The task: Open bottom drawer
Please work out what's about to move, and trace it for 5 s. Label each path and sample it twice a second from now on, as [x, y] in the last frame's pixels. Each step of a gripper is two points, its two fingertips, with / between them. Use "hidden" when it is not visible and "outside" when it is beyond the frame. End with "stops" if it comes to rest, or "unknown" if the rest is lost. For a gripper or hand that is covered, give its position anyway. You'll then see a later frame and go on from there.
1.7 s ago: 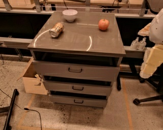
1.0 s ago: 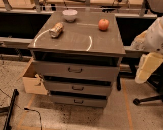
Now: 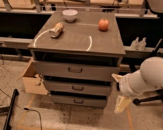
robot gripper with yellow fingers: [112, 75]/[117, 112] [106, 76]/[111, 111] [104, 84]/[108, 117] [102, 95]/[105, 126] [98, 102]/[101, 129] [99, 103]/[100, 129] [99, 104]/[101, 129] [99, 103]/[100, 127] [98, 100]/[99, 123] [97, 100]/[98, 122] [97, 99]/[98, 120]

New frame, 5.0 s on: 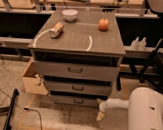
gray drawer with black handle: [78, 99] [78, 99] [78, 99] [78, 99] [78, 100] [78, 101] stops
robot gripper with yellow fingers: [97, 99]/[98, 120] [96, 98]/[97, 119] [95, 97]/[96, 117] [94, 98]/[94, 112] [94, 99]/[93, 110] [94, 102]/[93, 108] [94, 103]/[94, 108] [94, 103]/[94, 110] [95, 97]/[96, 116] [94, 100]/[95, 113] [94, 103]/[94, 109]

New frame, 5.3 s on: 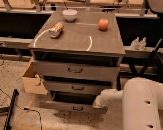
gray drawer with black handle: [78, 102] [78, 102] [78, 102] [78, 102] [78, 102] [78, 103] [77, 103] [77, 105] [77, 107] [76, 110] [76, 113]
robot gripper with yellow fingers: [93, 105]/[93, 107] [93, 104]/[93, 106] [93, 103]/[93, 105] [93, 102]/[93, 104] [93, 102]/[93, 103] [93, 103]/[93, 104] [92, 104]/[93, 106] [93, 108]/[93, 110] [93, 112]/[93, 114] [93, 117]/[93, 119] [94, 124]/[94, 126]

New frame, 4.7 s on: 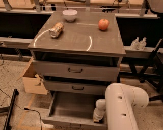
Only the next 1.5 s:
gray drawer with black handle: [76, 111] [76, 114] stops
robot gripper with yellow fingers: [93, 120]/[93, 122] [94, 126]/[95, 128] [95, 124]/[96, 126] [99, 122]/[99, 124]

